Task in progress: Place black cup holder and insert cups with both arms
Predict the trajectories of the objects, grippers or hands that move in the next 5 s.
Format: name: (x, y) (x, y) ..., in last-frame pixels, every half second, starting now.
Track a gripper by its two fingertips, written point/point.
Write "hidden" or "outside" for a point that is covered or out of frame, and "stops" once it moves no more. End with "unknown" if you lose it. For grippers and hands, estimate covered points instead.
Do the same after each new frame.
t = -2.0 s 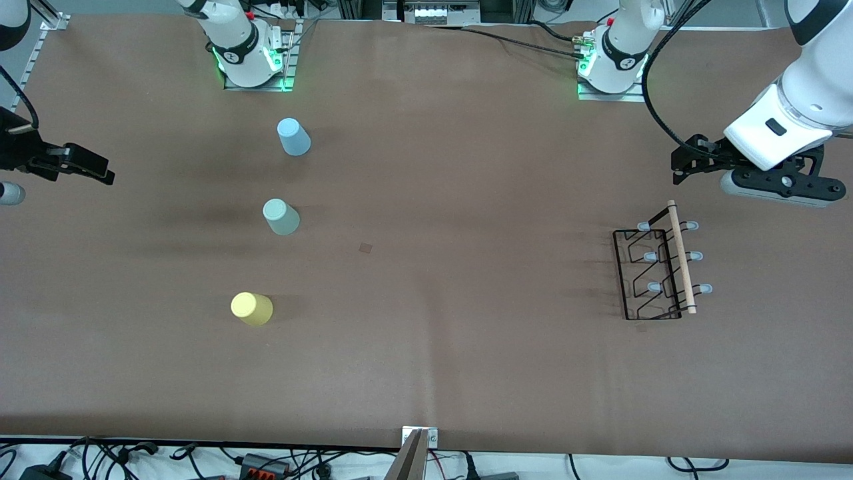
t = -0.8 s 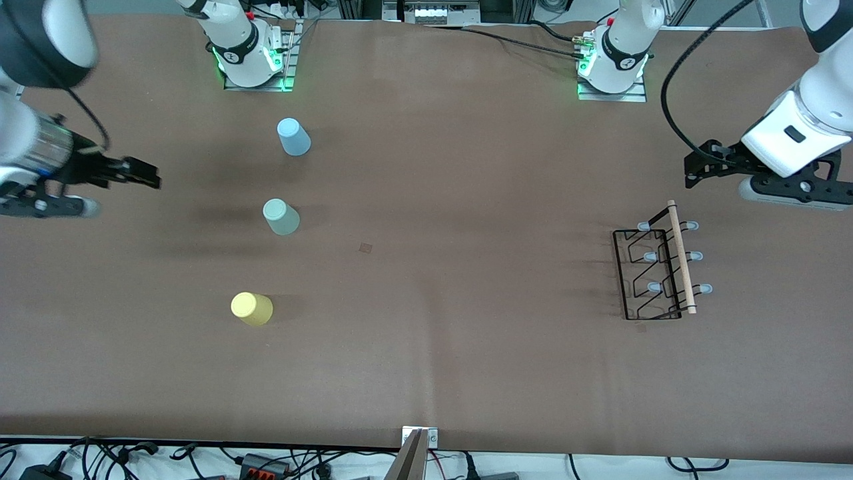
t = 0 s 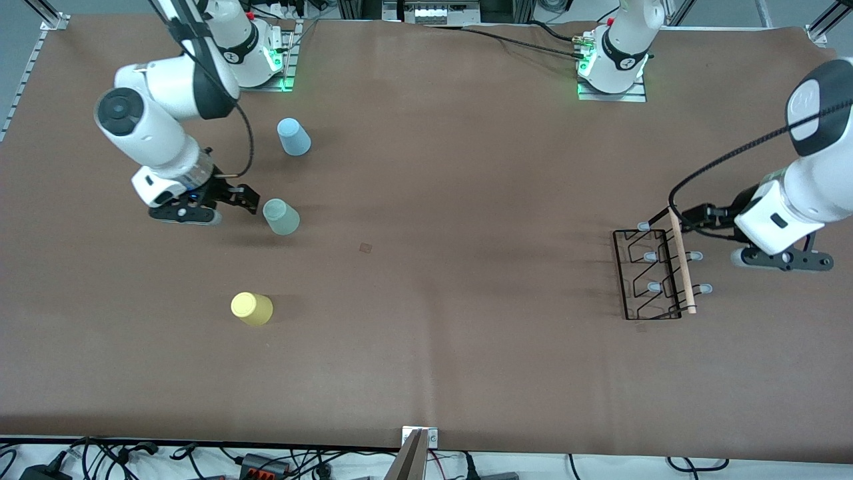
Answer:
black wire cup holder with wooden handle: (658, 267) (658, 267) (658, 267) (658, 267) (658, 267) (660, 265) (666, 262) (646, 251) (555, 250) (518, 258) (472, 260)
pale green cup: (281, 216) (281, 216) (281, 216) (282, 217) (283, 217) (281, 217) (276, 213) (261, 206) (242, 200) (227, 189) (225, 187)
robot's left gripper: (685, 228)/(733, 232) (674, 259)/(719, 262) (667, 260)/(705, 261) (667, 260)/(699, 261) (666, 256)/(691, 258) (677, 256)/(684, 256) (683, 253)/(690, 253) (670, 242)/(678, 244) (573, 237)/(581, 238) (525, 243)/(533, 244) (477, 246)/(484, 247)
robot's right gripper: (215, 209)/(252, 211) (246, 220)/(281, 222) (259, 215)/(293, 216) (263, 214)/(296, 214) (263, 214)/(295, 214) (267, 214)/(291, 214) (261, 209)/(285, 209) (244, 202)/(270, 204) (226, 196)/(254, 197) (206, 179)/(236, 181) (207, 179)/(237, 181)

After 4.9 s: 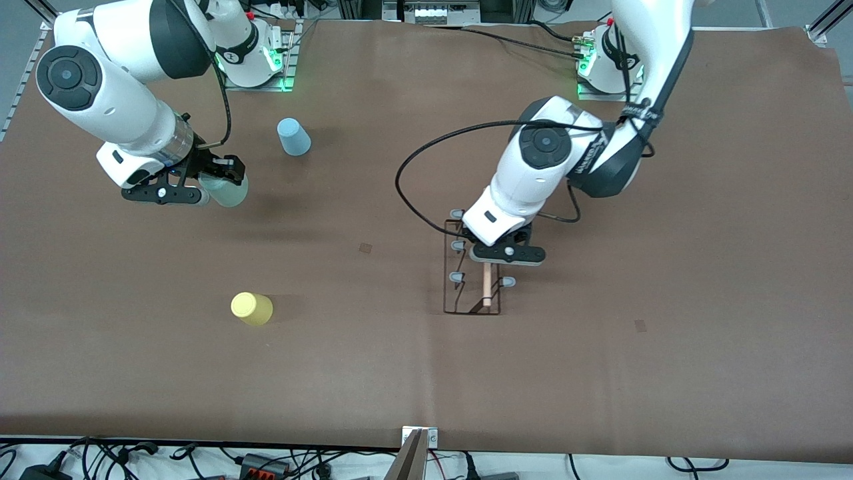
black wire cup holder with wooden handle: (475, 260) (457, 260) stops
pale green cup: (224, 187) (233, 189) (274, 192) (324, 194) (373, 196) (408, 201) (425, 211) (429, 218) (428, 223) stops
robot's left gripper: (482, 245)/(489, 246) (454, 245)/(461, 245) (452, 244)/(459, 244) (460, 246)/(492, 247) (530, 246)/(577, 248) (586, 235)/(636, 244) (636, 240)/(686, 252) (665, 249)/(717, 257) (678, 253)/(732, 262) (696, 249)/(751, 256) (700, 242)/(755, 250)
robot's right gripper: (206, 179)/(237, 181) (213, 182)/(244, 184) (255, 183)/(285, 186) (262, 187)/(291, 192) (339, 183)/(367, 193) (408, 193)/(433, 204) (418, 202)/(442, 212) (414, 206)/(446, 218) (328, 218)/(368, 230) (206, 240)/(248, 240) (213, 283)/(251, 279)

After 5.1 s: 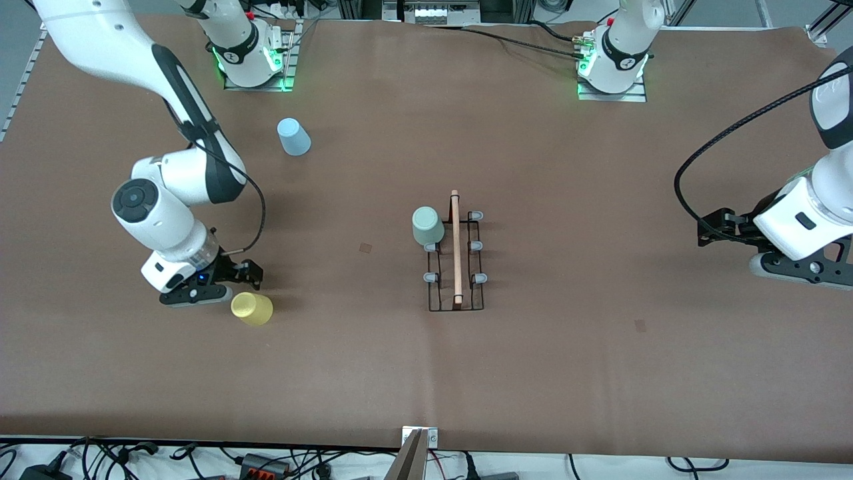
yellow cup: (252, 308) (252, 308) (252, 308) (254, 311) (302, 263) (401, 253) (426, 270) (429, 276) (430, 278) stops
robot's left gripper: (702, 241)/(757, 249) (700, 229)/(754, 238) (700, 219)/(754, 228) (704, 219)/(759, 230) (708, 219)/(763, 231) stops
robot's right gripper: (218, 293)/(256, 288) (230, 306)/(266, 300) (232, 310)/(266, 304) (236, 312)/(263, 306) (281, 260)/(313, 258) (384, 247)/(415, 250) (410, 268)/(440, 269) (413, 272)/(442, 273) (406, 272)/(442, 274) (356, 272)/(399, 276) (190, 245)/(241, 245)

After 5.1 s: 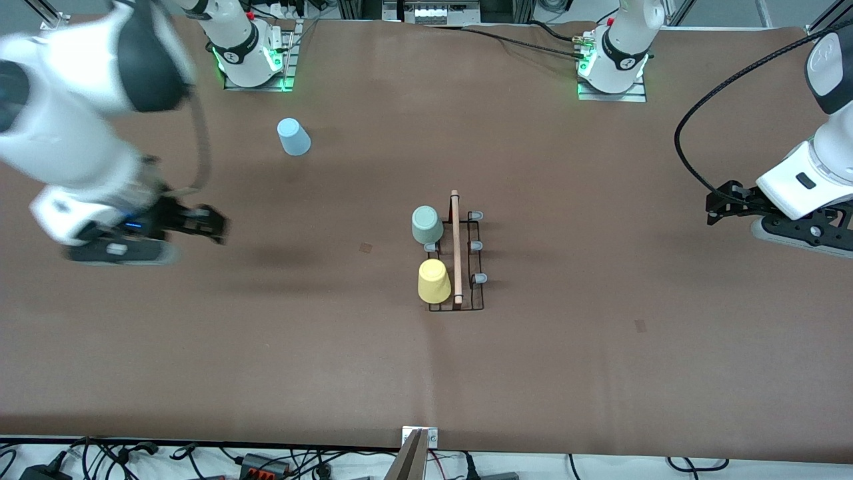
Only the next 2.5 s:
robot's right gripper: (165, 239)/(216, 239) (16, 185)/(70, 196) (40, 171)/(94, 179) (54, 178)/(109, 181) (58, 176)/(113, 178) (63, 176)/(117, 178)

